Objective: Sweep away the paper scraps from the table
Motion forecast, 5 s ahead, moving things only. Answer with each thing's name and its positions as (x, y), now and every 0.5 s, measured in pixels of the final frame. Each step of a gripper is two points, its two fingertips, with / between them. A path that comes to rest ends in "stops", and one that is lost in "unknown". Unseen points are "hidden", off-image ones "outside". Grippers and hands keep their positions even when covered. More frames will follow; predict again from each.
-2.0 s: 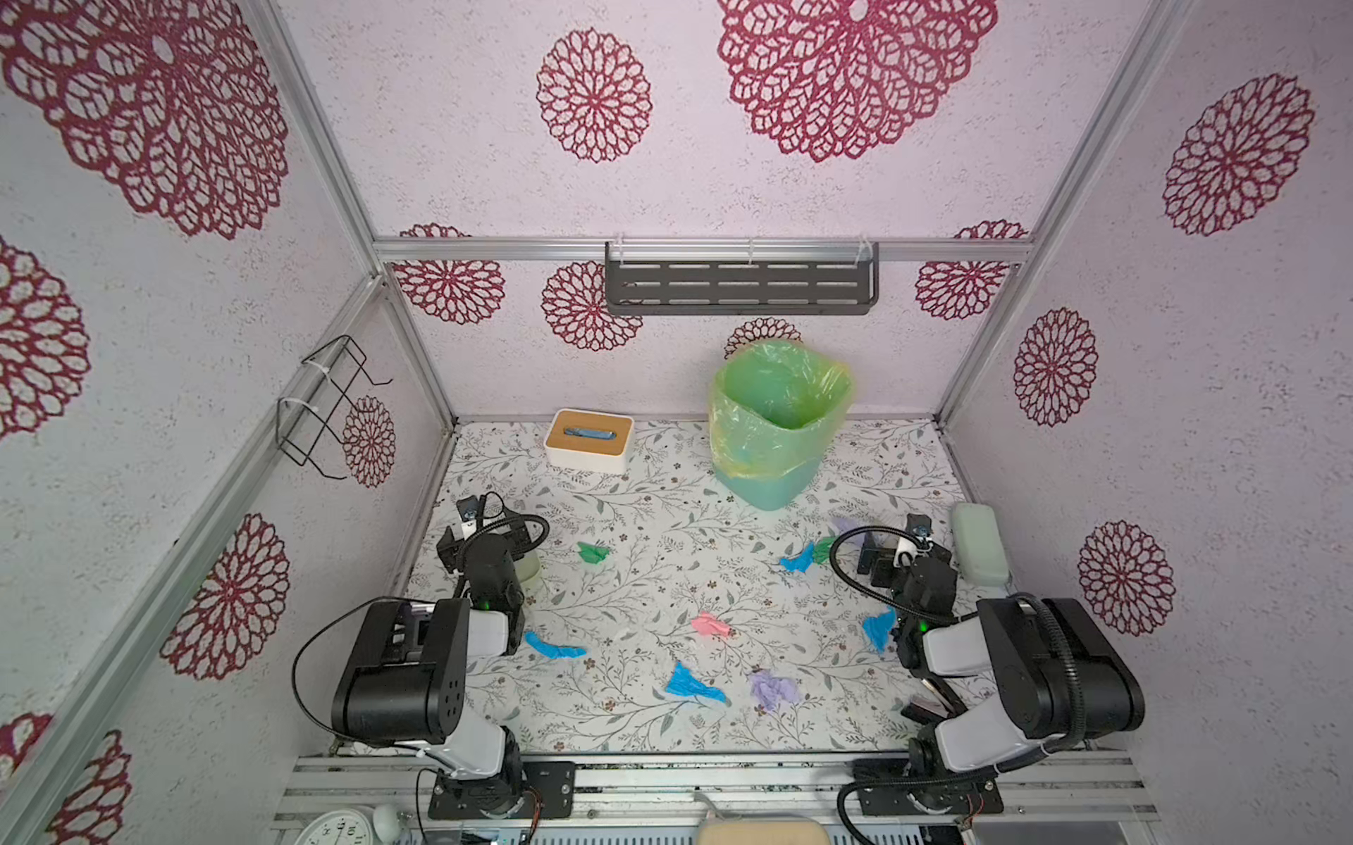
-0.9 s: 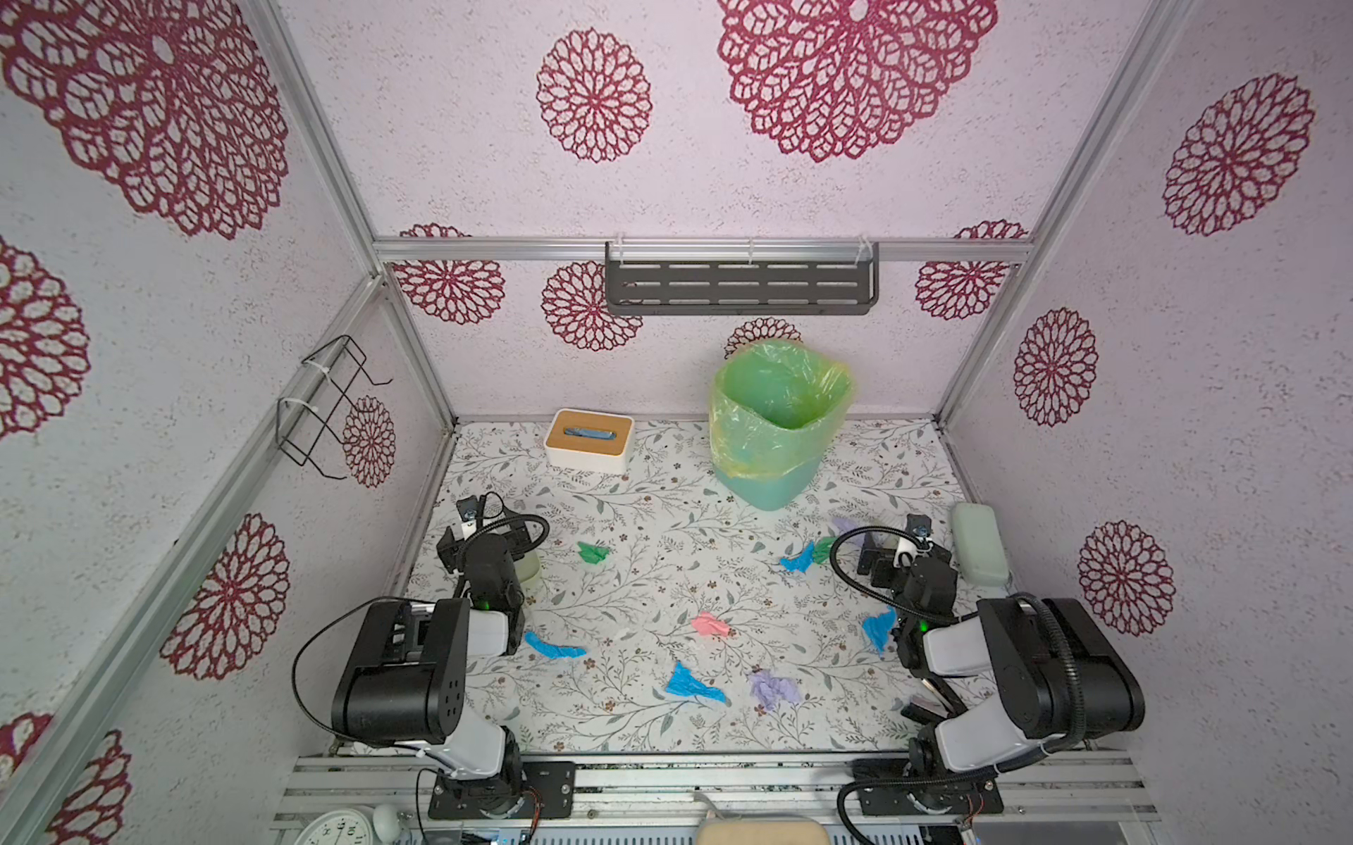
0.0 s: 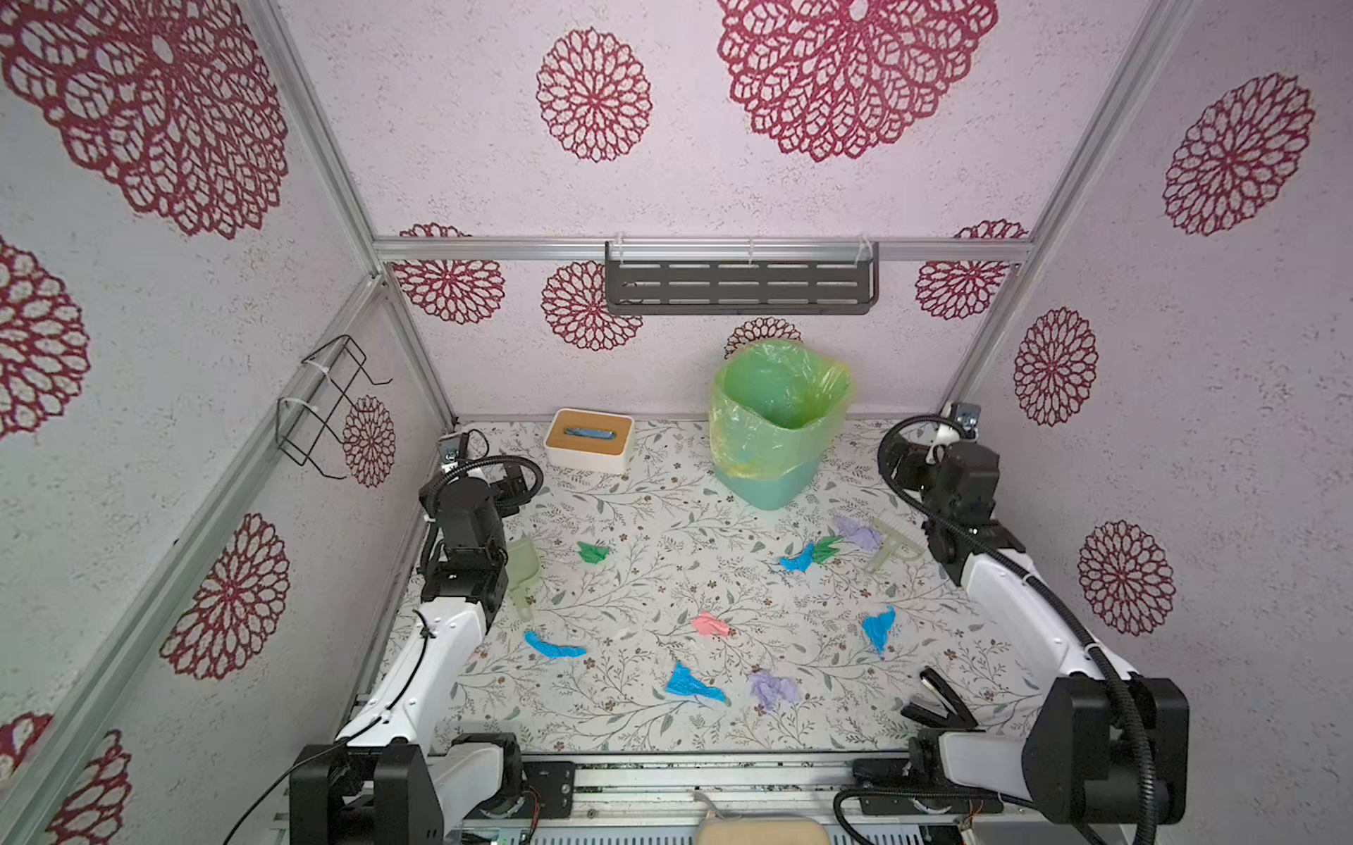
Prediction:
green bin with plastic liner: (778, 423) (778, 423) (778, 423) (776, 423) (774, 426) (762, 433) (729, 449) (697, 468) (679, 480) (668, 486) (668, 486)
robot's left gripper: (443, 478)/(503, 460) (493, 466)/(549, 452) (499, 467)/(554, 454) (503, 470)/(557, 458) (503, 475)/(558, 463) (503, 475)/(557, 463) (503, 477)/(557, 464) (499, 478)/(554, 465) stops
robot's right gripper: (894, 441)/(954, 454) (844, 369)/(889, 385) (822, 391)/(852, 402) (825, 397)/(846, 404) (826, 398)/(844, 404) (815, 402)/(831, 405) (776, 415)/(792, 416) (735, 435)/(750, 435) (717, 446)/(732, 445) (708, 453)/(724, 451) (701, 442)/(735, 439)

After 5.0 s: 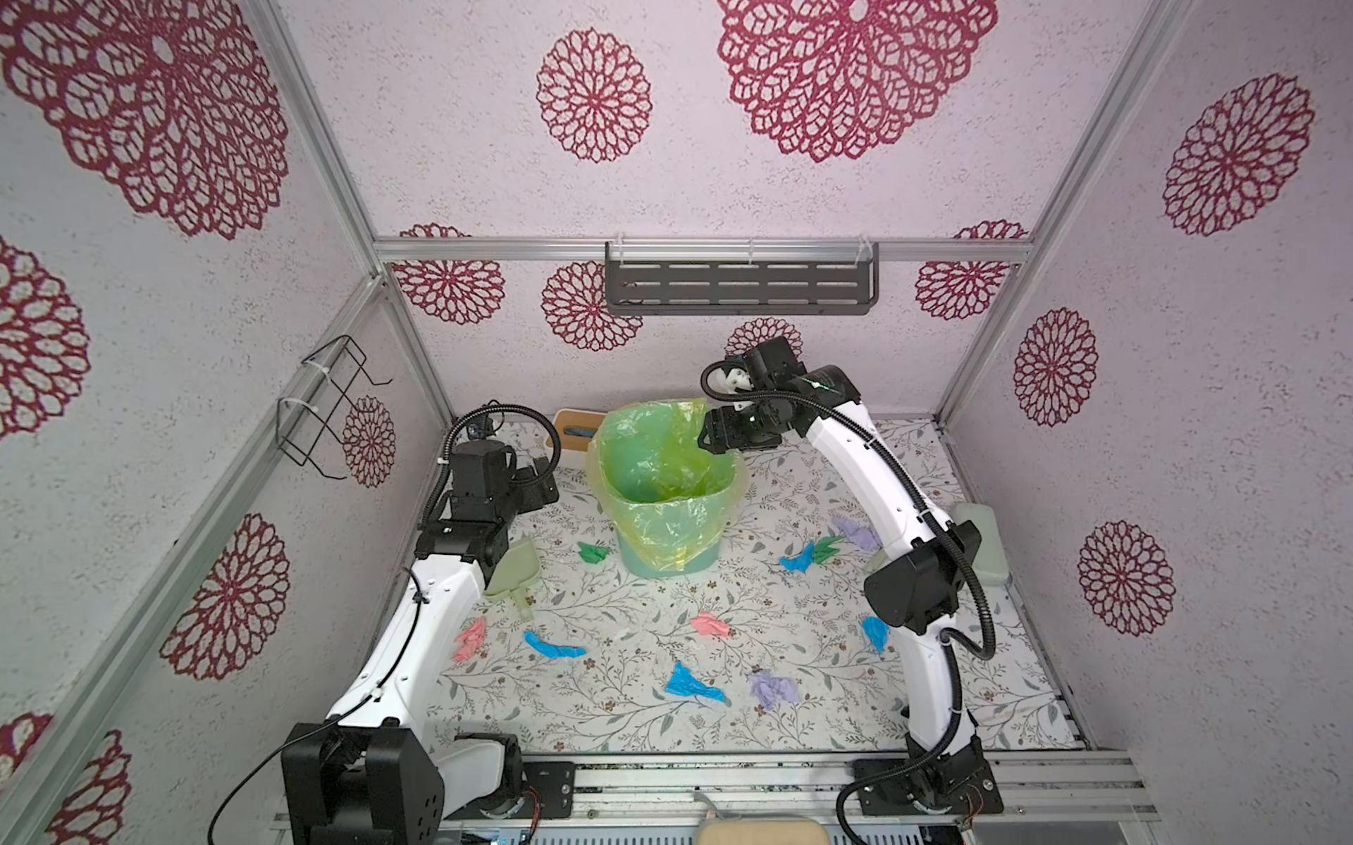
robot's left gripper: (488, 480)/(544, 466) (485, 479)/(542, 465) (484, 493)/(541, 477) (495, 508)/(550, 493) (500, 516)/(555, 501) (501, 523)/(555, 507) stops
robot's right gripper: (701, 442)/(735, 439) (742, 408)/(787, 407) (821, 439)/(876, 448) (861, 513)/(911, 536) (859, 553)/(897, 572) (868, 560)/(894, 575) (869, 554)/(891, 566) (879, 559)/(895, 567) (886, 563)/(901, 570) stops

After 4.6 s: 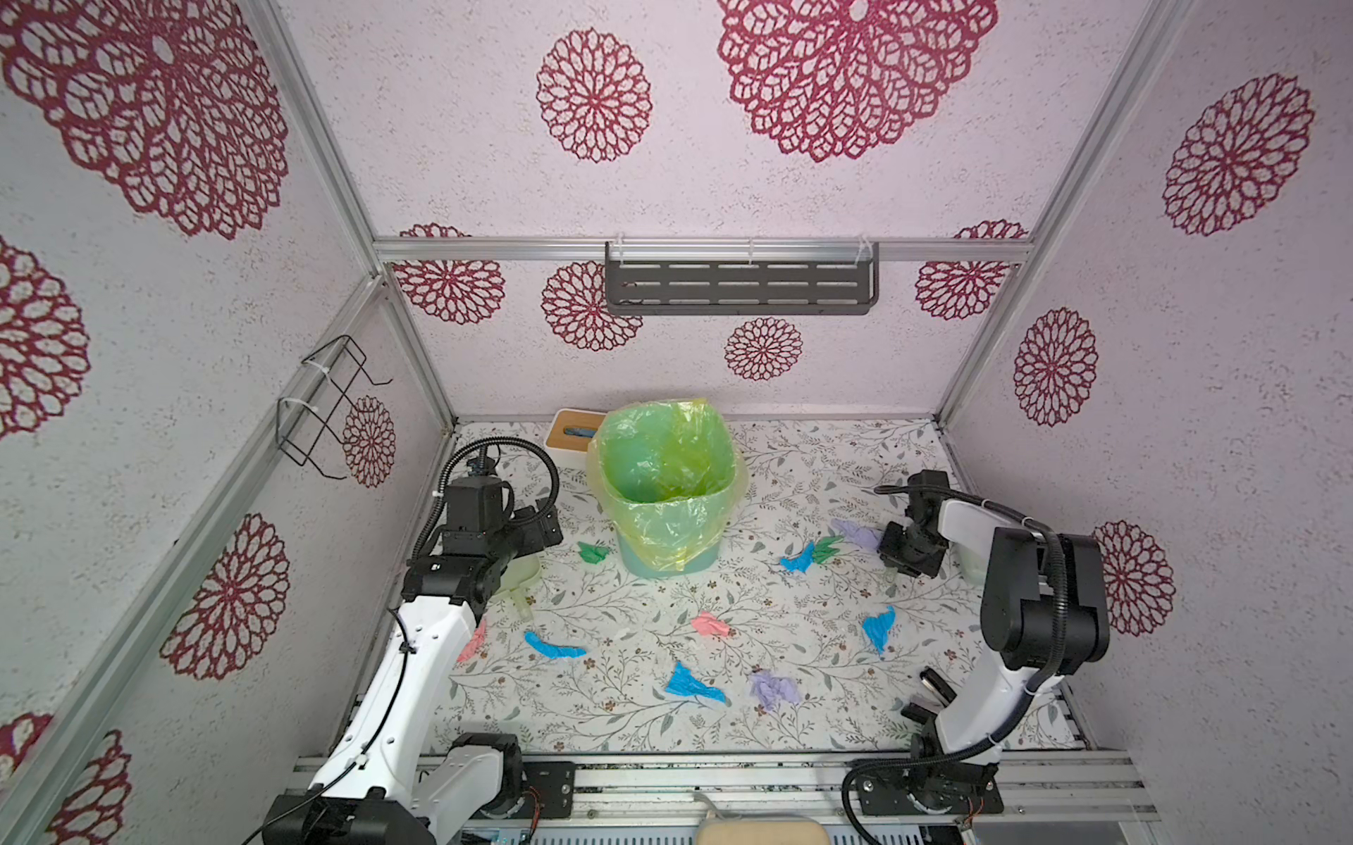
pale green hand brush: hidden hidden hidden hidden (696, 389) (664, 402) (653, 400) (649, 401) (646, 403) (632, 389) (645, 355)
robot's left gripper: (499, 527)/(554, 510) (498, 527)/(552, 511) (497, 523)/(552, 507) (514, 476)/(570, 463) (565, 430)/(614, 416) (604, 411)/(637, 399) (629, 410)/(647, 402) (642, 404)/(649, 401) (644, 403)/(648, 402) (622, 395)/(626, 394) (631, 365)/(633, 363)
robot's right gripper: (890, 564)/(900, 569) (893, 564)/(903, 568) (899, 536)/(909, 540) (860, 453)/(871, 455) (737, 419)/(749, 417) (679, 452)/(691, 448) (668, 449)/(679, 444) (664, 447)/(675, 443) (661, 449)/(677, 443) (688, 452)/(736, 443) (719, 418)/(729, 422)

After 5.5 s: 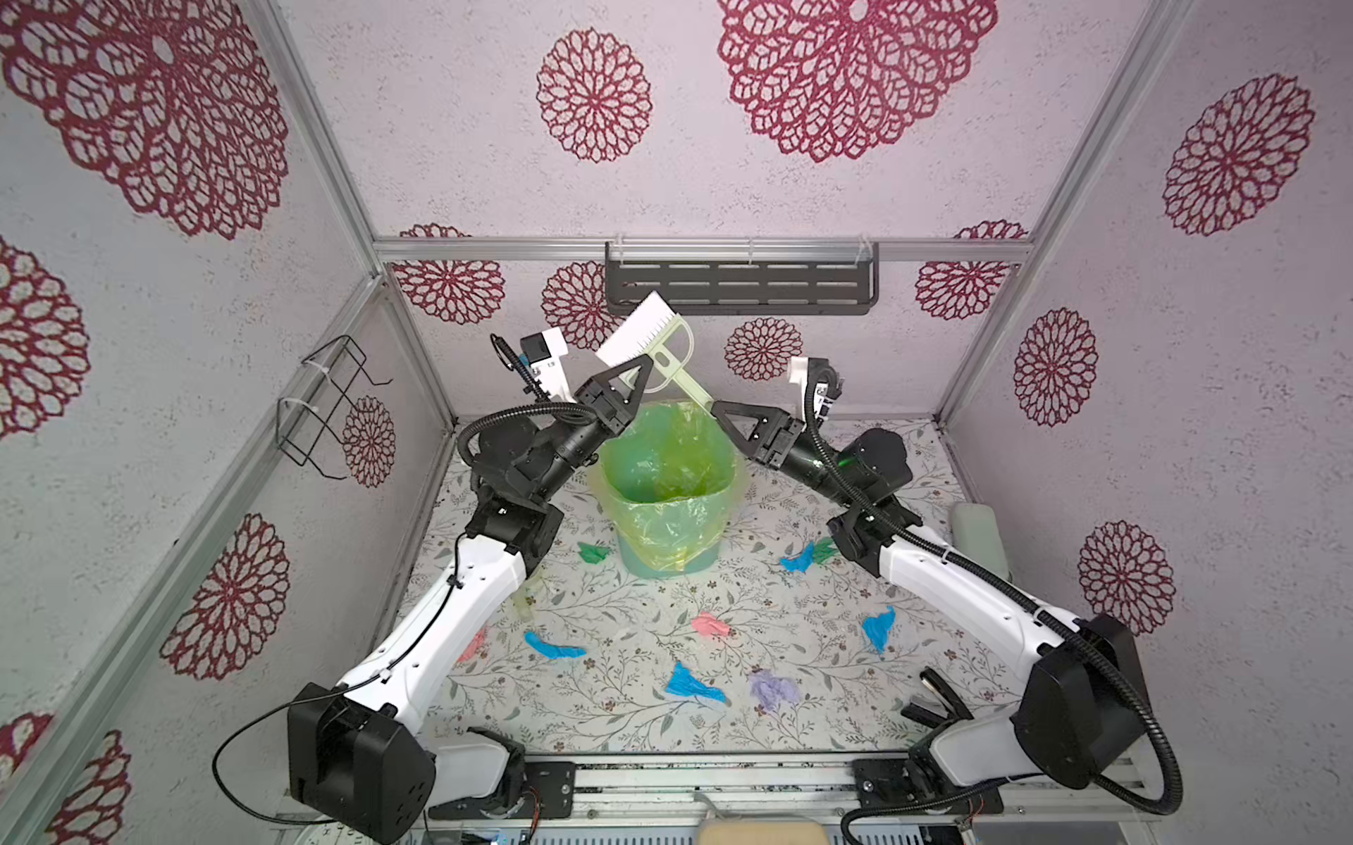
pale green hand brush: (655, 346) (655, 344) (657, 345) (658, 346) (660, 346) (704, 347) (749, 348) (787, 350) (800, 355) (810, 353) (812, 353)
robot's left gripper: (645, 360)/(647, 358) (645, 359)/(646, 357) (653, 362)/(655, 360) (653, 361)/(655, 360) (649, 376)/(665, 366) (606, 388)/(635, 373) (525, 497)/(574, 464) (498, 617)/(551, 582) (501, 632)/(541, 604) (512, 613)/(538, 598) (513, 610)/(535, 598)
robot's right gripper: (716, 404)/(715, 406) (719, 401)/(717, 402) (718, 400)/(717, 402) (718, 400)/(717, 401) (717, 398)/(716, 398) (736, 392)/(736, 393) (813, 378)/(815, 379) (833, 395)/(835, 396) (845, 402)/(847, 403) (857, 402)/(859, 404) (858, 402)/(860, 404)

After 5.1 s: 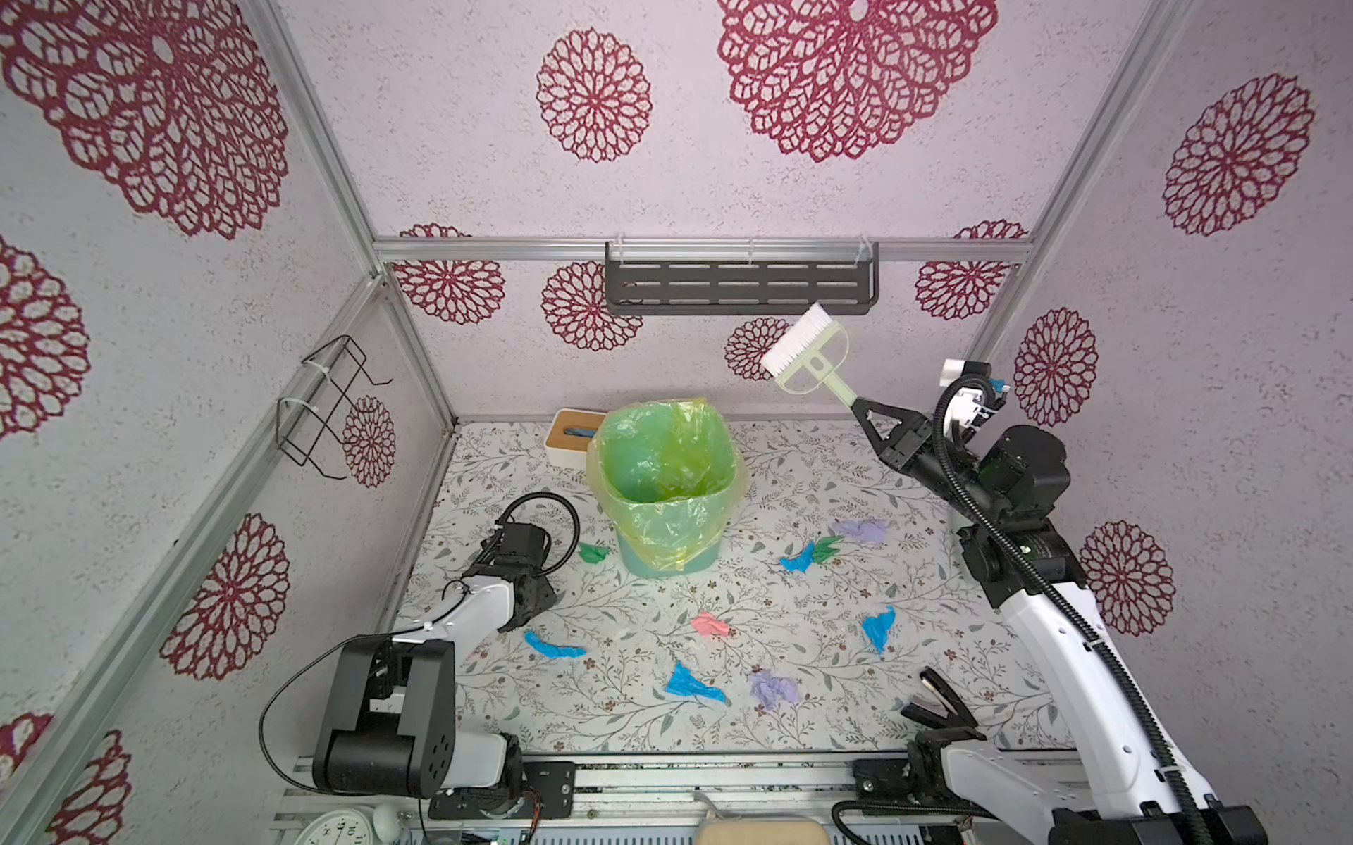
pale green hand brush: (812, 353) (812, 353) (813, 353) (814, 353) (814, 353) (814, 353) (814, 354) (814, 356) (824, 370) (848, 392) (895, 427)
pale green dustpan: (510, 570) (510, 570) (507, 570) (502, 570) (500, 570) (498, 570) (490, 562) (478, 548) (479, 482) (519, 395) (667, 384)
robot's left gripper: (514, 612)/(535, 599) (519, 606)/(539, 592) (519, 606)/(538, 593) (522, 607)/(539, 596) (524, 612)/(539, 601) (524, 609)/(536, 601) (526, 608)/(535, 601) (519, 599)/(528, 592) (492, 539)/(503, 532) (515, 455)/(530, 452) (634, 432)/(648, 436)
robot's right gripper: (858, 402)/(859, 404) (858, 402)/(860, 404) (859, 402)/(861, 404) (861, 402)/(863, 403) (861, 402)/(863, 404) (861, 402)/(862, 404) (861, 403)/(863, 404) (862, 403)/(864, 404) (859, 413)/(861, 415) (889, 424)/(892, 426) (929, 457)/(934, 459)

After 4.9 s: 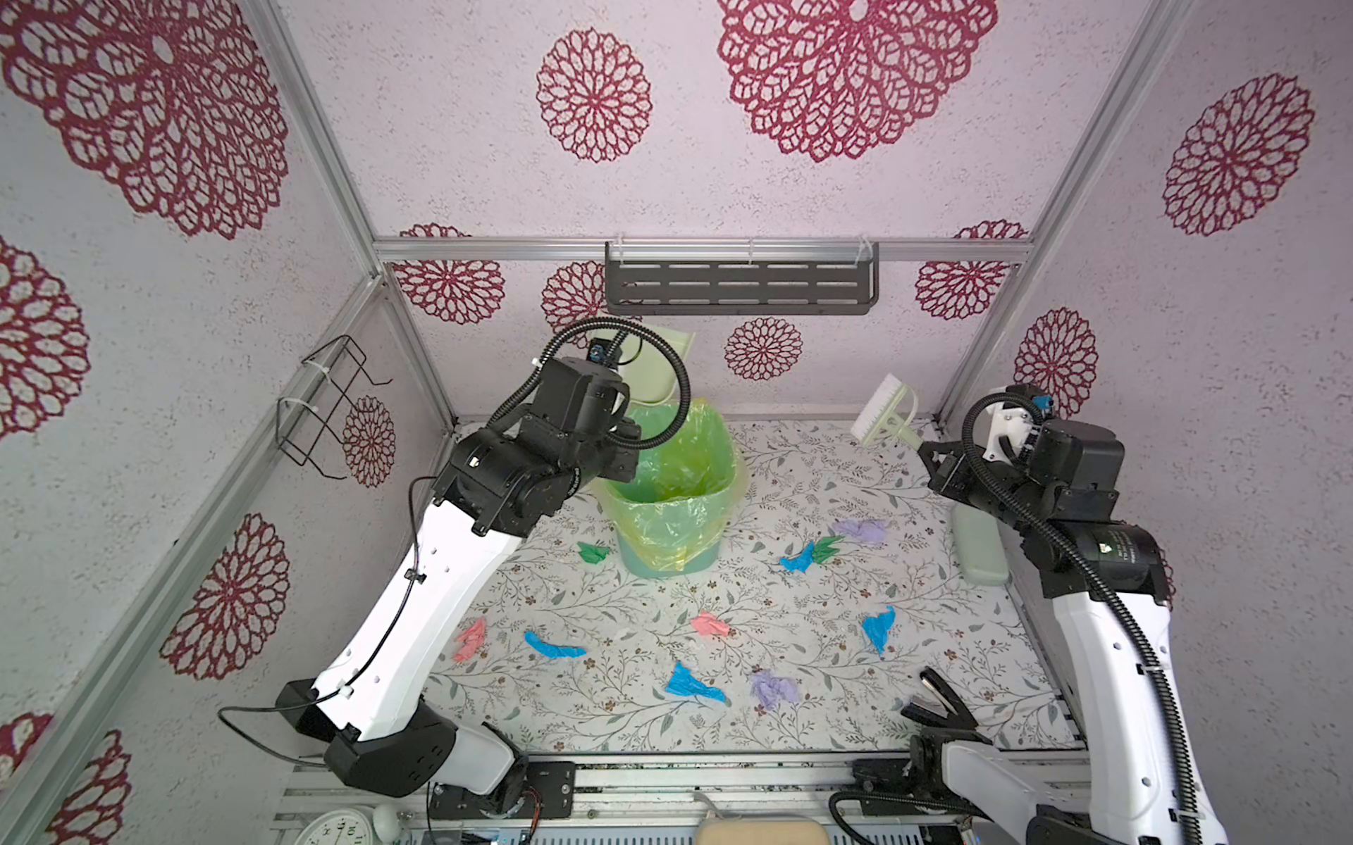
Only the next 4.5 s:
pale green hand brush: (890, 416) (914, 472) (934, 524) (928, 560) (924, 600) (920, 623) (907, 623) stops
pale green dustpan: (651, 370) (732, 444) (802, 514) (805, 549) (801, 587) (818, 619) stops
robot's left gripper: (609, 429)/(623, 432) (717, 495)/(728, 502) (749, 546)/(758, 555) (753, 571)/(761, 580) (747, 596)/(753, 606) (763, 619)/(769, 630) stops
robot's right gripper: (924, 448)/(928, 449) (943, 493)/(949, 496) (950, 536)/(956, 538) (942, 568)/(948, 570) (937, 595)/(944, 596) (931, 615)/(938, 617) (919, 614)/(926, 616) (911, 612)/(917, 613) stops

